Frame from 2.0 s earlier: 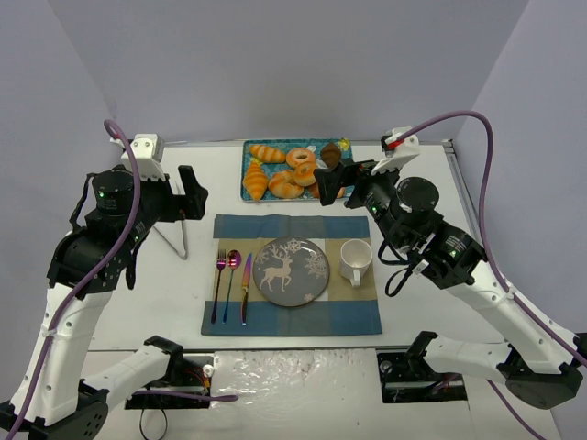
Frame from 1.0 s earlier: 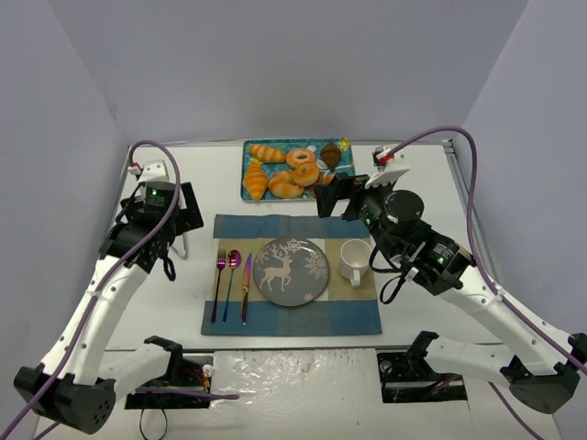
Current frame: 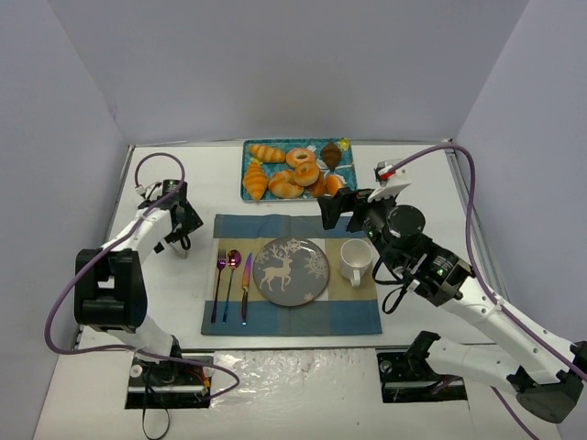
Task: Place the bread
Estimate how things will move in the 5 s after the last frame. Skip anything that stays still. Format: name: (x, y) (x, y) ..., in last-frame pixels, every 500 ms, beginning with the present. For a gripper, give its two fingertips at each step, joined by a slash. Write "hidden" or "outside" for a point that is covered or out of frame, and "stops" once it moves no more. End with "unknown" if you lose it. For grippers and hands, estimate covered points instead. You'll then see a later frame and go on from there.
metal tongs: (171, 222) (171, 222) (171, 222) (171, 218) (171, 215) (171, 214) (171, 214) (171, 214) (170, 212) (165, 201) (168, 190)
left gripper: (184, 202)/(150, 234) (188, 205)/(152, 237) (182, 199)/(148, 231) (178, 185)/(145, 216) (181, 182)/(147, 211) (182, 182)/(147, 212) (180, 185)/(147, 213) (177, 187)/(150, 212) (172, 189)/(154, 206) (171, 183)/(153, 198) (176, 175)/(158, 189)
right gripper: (328, 228)/(349, 230) (331, 235)/(351, 236) (328, 238)/(348, 240) (327, 241)/(347, 242) stops

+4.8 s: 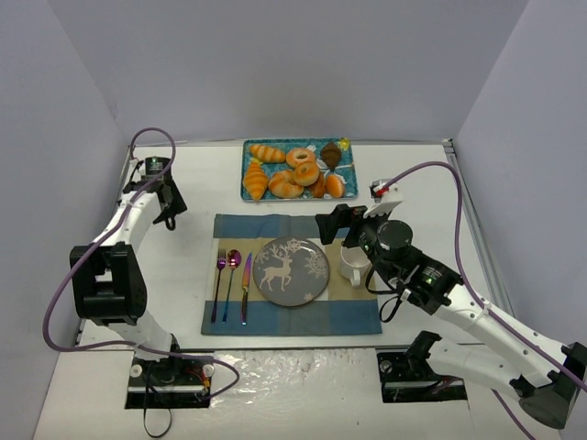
metal tongs: (163, 194) (176, 183) (202, 174) (233, 167) hidden hidden hidden hidden hidden hidden hidden
left gripper: (171, 180)/(153, 194) (184, 169)/(166, 180) (212, 157)/(196, 164) (248, 145)/(233, 149) (287, 154)/(271, 152) (313, 165)/(296, 160) (323, 172)/(305, 163) (325, 173)/(305, 162) (323, 173)/(306, 163) (320, 172)/(306, 163) (326, 172)/(313, 163)
right gripper: (327, 244)/(345, 246) (327, 246)/(346, 248) (335, 245)/(354, 247) (346, 242)/(365, 246) (356, 245)/(375, 250) (366, 247)/(384, 253) (371, 249)/(390, 255) stops

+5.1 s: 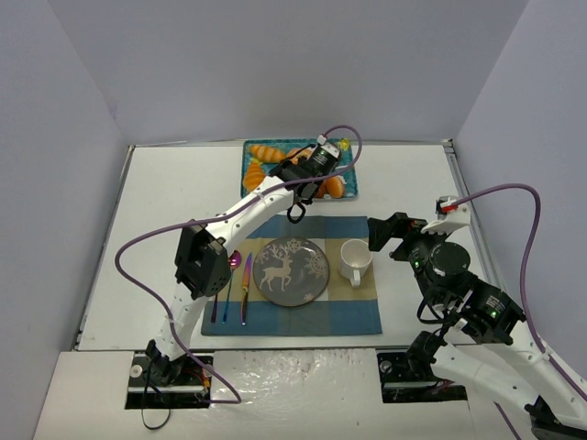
metal tongs: hidden hidden hidden hidden hidden hidden hidden hidden (272, 249) (230, 210) (197, 170)
golden bagel: hidden hidden hidden hidden (290, 251) (292, 260) (295, 269) stops
left gripper: (327, 172)/(314, 163) (319, 171)/(306, 163) (310, 189)/(297, 179) (298, 228)/(286, 216) (289, 261)/(278, 246) (291, 270)/(280, 252) (295, 276)/(279, 252) (297, 278)/(279, 251) (291, 253)/(271, 238) (241, 183)/(223, 182) (207, 147)/(190, 150)
right gripper: (374, 250)/(392, 257) (374, 250)/(392, 257) (373, 250)/(391, 256) (371, 248)/(388, 255) (368, 247)/(386, 254) (367, 247)/(384, 253) (369, 247)/(387, 254) (370, 247)/(389, 254) (371, 247)/(389, 254) (368, 247)/(386, 253) (362, 245)/(380, 251)

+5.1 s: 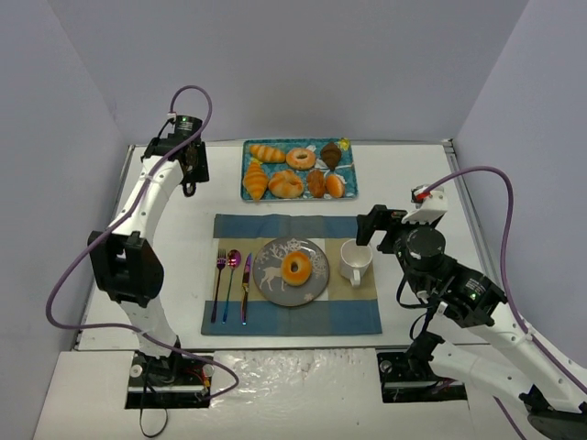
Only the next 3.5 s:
metal tongs: (194, 165) (190, 191) (188, 206) stops
left gripper: (203, 143)/(186, 147) (200, 165)/(181, 172) (201, 177)/(173, 188) (203, 176)/(168, 188) (202, 157)/(171, 167) (217, 142)/(196, 148) (223, 172)/(206, 177) (225, 182)/(207, 187)

